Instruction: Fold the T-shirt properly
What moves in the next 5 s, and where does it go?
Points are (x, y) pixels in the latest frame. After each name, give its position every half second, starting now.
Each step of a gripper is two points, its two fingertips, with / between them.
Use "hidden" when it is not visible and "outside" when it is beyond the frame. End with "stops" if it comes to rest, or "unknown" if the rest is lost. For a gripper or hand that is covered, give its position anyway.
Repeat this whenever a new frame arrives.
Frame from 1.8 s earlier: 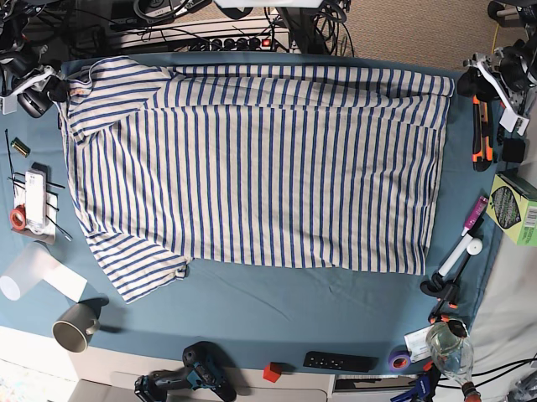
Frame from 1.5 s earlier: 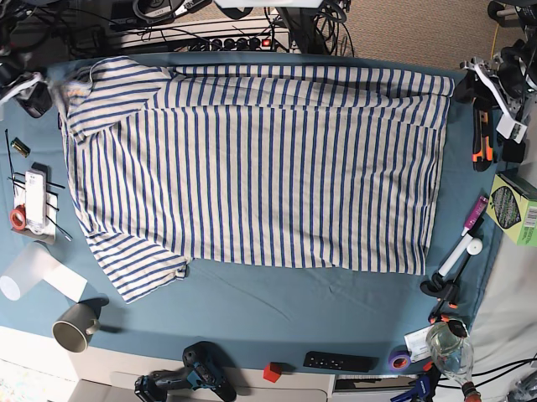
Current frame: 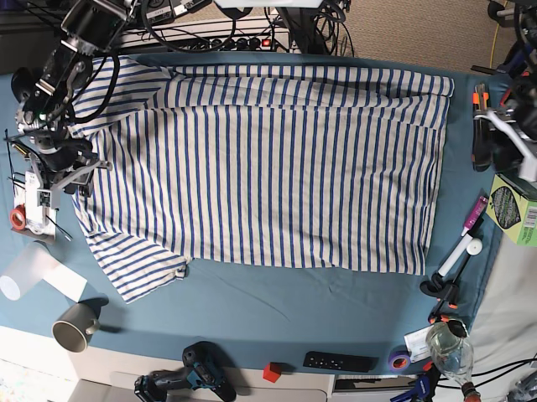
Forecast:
robot's left gripper: (499, 172)/(480, 167) (446, 235)/(427, 229) (446, 252)/(431, 257) (425, 261)/(410, 267) (438, 259)/(423, 263) (421, 256)/(406, 261) (416, 258)/(415, 259) (415, 258)/(414, 258) (421, 255)/(420, 255) stops
robot's right gripper: (93, 186)/(78, 184) (101, 185)/(88, 182) (105, 185)/(91, 183) (109, 185)/(96, 182) (110, 184)/(97, 181) (110, 184)/(97, 181) (110, 184)/(97, 181) (103, 189)/(90, 186) (82, 226)/(67, 219) (97, 241)/(84, 231) (110, 244)/(98, 234)

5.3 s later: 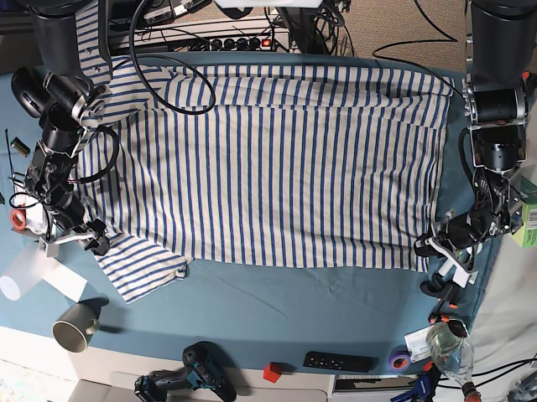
blue-and-white striped T-shirt: (252, 170) (252, 170) (251, 169) (251, 161) (252, 144) (252, 139) (251, 133) (251, 131) stops
robot's left gripper: (420, 255)/(419, 255) (417, 255)/(416, 255) (416, 263)/(415, 263) (425, 248)/(424, 248) (444, 219)/(443, 220) (451, 213)/(450, 214) (446, 181)/(445, 181) (446, 180)/(445, 181) (446, 180)/(445, 181) (444, 189)/(444, 189) (442, 172)/(442, 172)
robot's right gripper: (111, 245)/(99, 235) (111, 242)/(110, 241) (93, 242)/(91, 242) (91, 220)/(90, 219) (78, 203)/(76, 203) (79, 195)/(78, 195) (89, 165)/(88, 165) (88, 163)/(86, 163) (85, 158)/(84, 158) stops

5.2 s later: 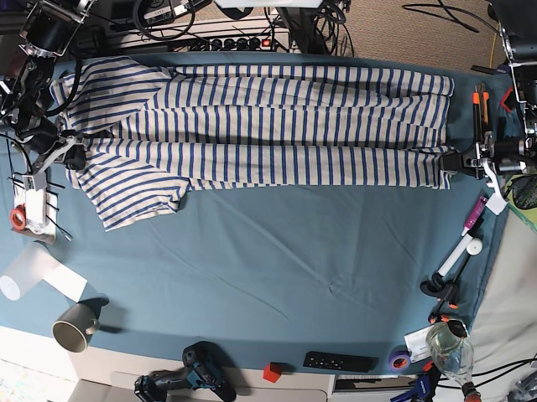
robot's left gripper: (442, 172)/(442, 172) (444, 172)/(439, 173) (460, 177)/(453, 177) (458, 196)/(450, 193) stops
robot's right gripper: (85, 159)/(84, 159) (84, 153)/(76, 153) (66, 157)/(57, 157) (48, 205)/(39, 205) (86, 217)/(79, 214) (112, 221)/(99, 214) (124, 224)/(114, 218) (127, 221)/(126, 220) (115, 195)/(114, 196) (154, 148)/(153, 148) (160, 111)/(158, 111)

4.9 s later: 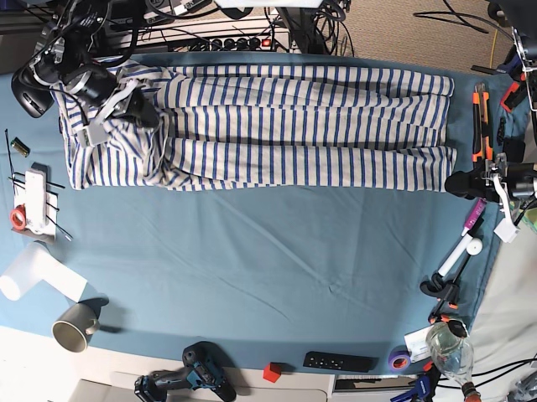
robot's left gripper: (456, 197)/(448, 194) (456, 197)/(448, 194) (456, 197)/(448, 194) (457, 198)/(449, 195) (494, 222)/(487, 221) (466, 166)/(459, 166) (451, 150)/(442, 147) (452, 147)/(440, 147) (439, 147)/(428, 147) (436, 148)/(424, 148) (436, 153)/(422, 154)
robot's right gripper: (158, 118)/(156, 118) (160, 108)/(159, 108) (156, 99)/(155, 99) (146, 109)/(132, 112) (102, 154)/(86, 157) (89, 156)/(73, 157) stops

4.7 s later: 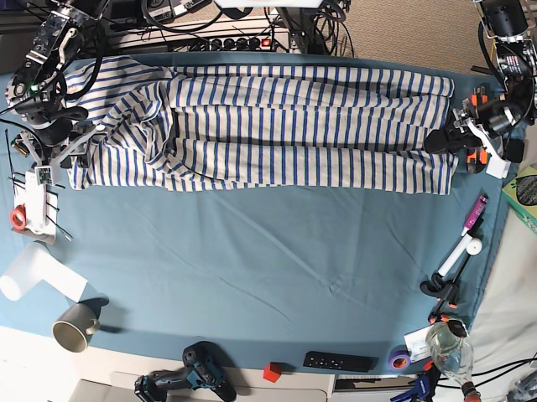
blue-and-white striped T-shirt: (256, 126) (256, 126) (256, 126) (256, 126) (256, 126) (254, 126) (245, 126) (234, 126) (221, 126) (197, 126) (179, 126)
robot's left gripper: (437, 147)/(425, 148) (437, 154)/(421, 155) (435, 146)/(420, 148) (426, 147)/(411, 148) (418, 144)/(416, 144) (414, 144)/(413, 144) (411, 150)/(409, 150) (363, 153)/(361, 152) (303, 159)/(301, 158) (244, 151)/(242, 150) (187, 139)/(185, 137)
robot's right gripper: (89, 156)/(74, 157) (90, 156)/(74, 157) (89, 156)/(74, 157) (89, 156)/(74, 157) (89, 156)/(74, 157) (84, 155)/(68, 155) (77, 154)/(61, 153) (76, 154)/(61, 153) (76, 154)/(61, 153) (68, 155)/(52, 154) (68, 157)/(52, 155)

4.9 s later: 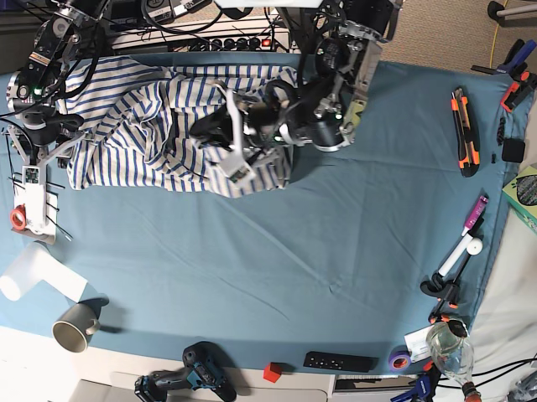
robot's left gripper: (195, 139)/(193, 137) (182, 149)/(180, 147) (192, 155)/(174, 132) (218, 157)/(218, 156) (261, 152)/(261, 152) (211, 152)/(211, 152) (179, 172)/(179, 172) (277, 162)/(276, 162) (259, 135)/(259, 135) (209, 66)/(209, 66) (204, 61)/(204, 61)

